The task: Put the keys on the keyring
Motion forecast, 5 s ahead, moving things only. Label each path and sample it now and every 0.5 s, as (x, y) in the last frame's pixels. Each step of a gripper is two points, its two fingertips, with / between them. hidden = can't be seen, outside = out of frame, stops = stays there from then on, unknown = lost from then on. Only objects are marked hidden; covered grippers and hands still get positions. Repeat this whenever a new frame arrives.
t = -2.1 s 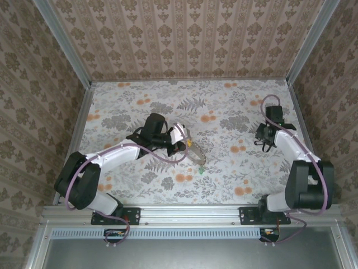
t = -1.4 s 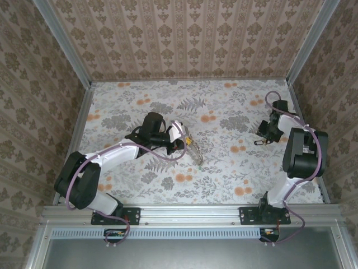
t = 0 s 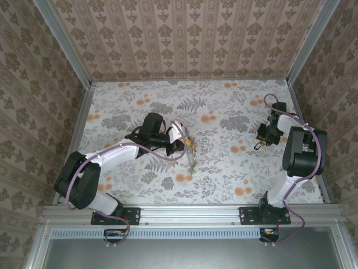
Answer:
key with green tag: (191, 171) (196, 170) (200, 170) (196, 170) (194, 170) (190, 171) (190, 170) (192, 170) (195, 170) (199, 170) (199, 170)
yellow key with black tag: (261, 144) (261, 144) (260, 144) (260, 144) (259, 144) (259, 144) (257, 143) (246, 142) (229, 142) (213, 142) (204, 142)
robot's right gripper: (259, 140)/(263, 141) (257, 140)/(262, 142) (259, 142)/(261, 143) (259, 142)/(261, 143) (259, 140)/(261, 141) (258, 141)/(260, 142) (259, 142)/(260, 142) (243, 127)/(244, 127) (223, 135)/(223, 134) (208, 142)/(208, 142) (199, 143)/(199, 143)

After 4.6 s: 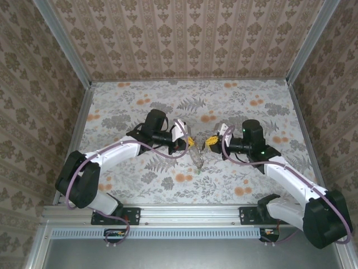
key with green tag: (199, 170) (197, 170) (190, 171) (193, 172) (193, 171) (196, 170) (202, 171) (200, 171) (189, 173) (194, 172) (190, 173)
yellow key with black tag: (209, 142) (204, 142) (201, 141) (199, 140) (201, 140) (203, 139) (207, 139) (203, 141) (201, 142) stops
robot's right gripper: (206, 143)/(206, 142) (198, 143)/(198, 142) (196, 143)/(196, 142) (196, 141)/(196, 140) (197, 140)/(197, 140) (200, 141)/(203, 138) (202, 143)/(204, 138) (199, 146)/(200, 140) (198, 145)/(198, 143) stops

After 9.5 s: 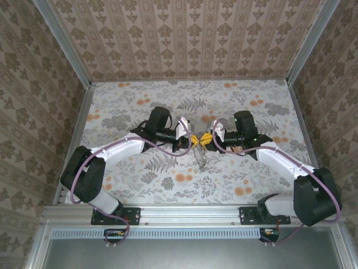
key with green tag: (201, 170) (194, 170) (190, 171) (190, 171) (195, 174) (199, 175) (204, 174) (202, 174) (197, 172) (191, 171) (192, 171)
robot's right gripper: (201, 143)/(201, 140) (200, 142)/(200, 142) (200, 145)/(200, 144) (199, 146)/(199, 146) (201, 147)/(201, 145) (202, 150)/(203, 148) (203, 147)/(204, 144) (202, 147)/(202, 147) (203, 147)/(204, 143) (200, 147)/(201, 144) (200, 144)/(200, 144)

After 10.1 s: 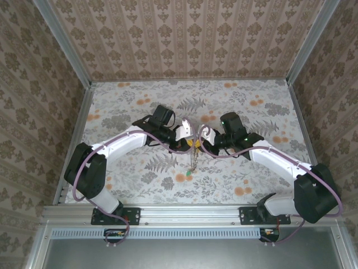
key with green tag: (189, 173) (195, 172) (194, 172) (193, 172) (193, 172) (195, 172) (196, 172) (195, 171) (194, 170) (195, 171) (199, 175)

